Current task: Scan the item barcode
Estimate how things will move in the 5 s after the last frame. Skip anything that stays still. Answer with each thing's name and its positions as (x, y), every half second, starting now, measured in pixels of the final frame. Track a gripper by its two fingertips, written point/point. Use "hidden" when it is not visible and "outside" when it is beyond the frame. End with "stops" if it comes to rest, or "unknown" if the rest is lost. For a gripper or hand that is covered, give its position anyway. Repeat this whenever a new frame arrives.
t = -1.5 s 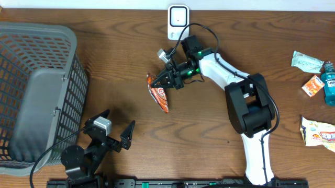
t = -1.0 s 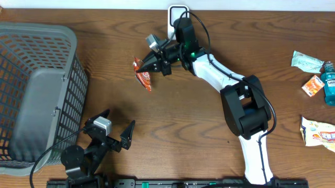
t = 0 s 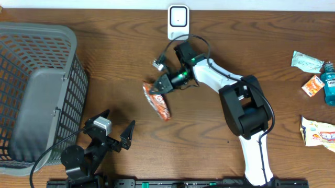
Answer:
red-orange snack bar: (157, 101) (161, 104) (166, 106) (166, 107) (166, 107) (170, 105) (174, 103) (178, 102) (178, 102) (176, 102) (179, 101)
robot's right gripper: (151, 92)/(151, 92) (156, 96)/(167, 93) (170, 92)/(192, 84) (167, 110)/(189, 100) (160, 118)/(172, 110) (176, 107)/(176, 107) (184, 98)/(196, 96) (168, 108)/(189, 96) (170, 104)/(181, 98) (164, 108)/(172, 102) (170, 103)/(177, 99)

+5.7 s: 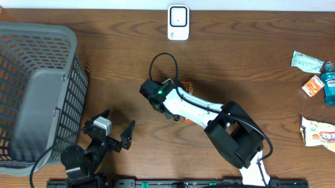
red-orange snack bar: (187, 102) (188, 102) (189, 103) (189, 103) (191, 105) (195, 105) (195, 105) (195, 105) (183, 90) (176, 80) (182, 84)
robot's right gripper: (180, 106)/(185, 103) (187, 100)/(193, 97) (189, 92)/(189, 92) (191, 92)/(191, 92) (190, 103)/(190, 103) (179, 96)/(196, 93) (185, 82)/(196, 82) (192, 90)/(198, 90) (189, 88)/(189, 88) (168, 67)/(168, 67) (175, 77)/(175, 77)

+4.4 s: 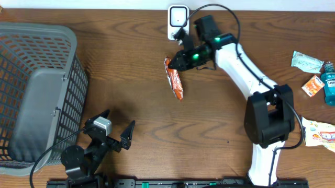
red-orange snack bar: (174, 79) (181, 83) (186, 87) (186, 87) (184, 88) (182, 89) (180, 91) (185, 88) (192, 84) (200, 80) (199, 81)
robot's right gripper: (169, 65)/(169, 65) (171, 79)/(171, 79) (184, 76)/(186, 76) (188, 70)/(197, 71) (180, 77)/(191, 75) (179, 85)/(184, 82) (178, 90)/(183, 84) (173, 94)/(173, 94) (191, 79)/(191, 79) (193, 72)/(211, 73) (191, 81)/(207, 70)

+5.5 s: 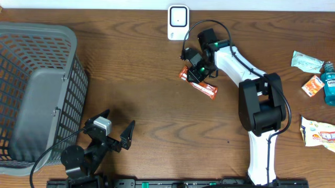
red-orange snack bar: (198, 83) (201, 78) (203, 74) (199, 67) (188, 58) hidden hidden (182, 9) (190, 5) (194, 13) (252, 21)
robot's right gripper: (189, 83)/(193, 79) (186, 88)/(186, 88) (193, 73)/(193, 73) (197, 66)/(197, 66) (179, 38)/(179, 38) outside outside outside outside (182, 1)/(182, 1) (257, 6)/(257, 6)

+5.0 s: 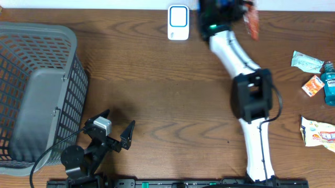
red-orange snack bar: (252, 21) hidden hidden (297, 84) stops
robot's right gripper: (257, 6)/(257, 6) (295, 64)/(295, 64) (281, 40)/(310, 46) (304, 13)/outside (332, 30)/outside (317, 78)/outside (311, 154)/outside outside outside (290, 151)/(330, 161) (283, 119)/(317, 129)

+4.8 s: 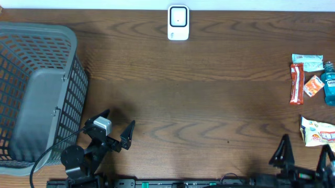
robot's left gripper: (110, 111)/(133, 121) (110, 111)/(133, 121) (110, 111)/(133, 121) (110, 111)/(133, 121) (110, 111)/(133, 121) (110, 111)/(133, 121) (111, 110)/(134, 121) (87, 107)/(114, 107) stops
robot's right gripper: (287, 132)/(324, 141) (274, 107)/(304, 116) (265, 100)/(285, 110) (266, 102)/(288, 113) stops

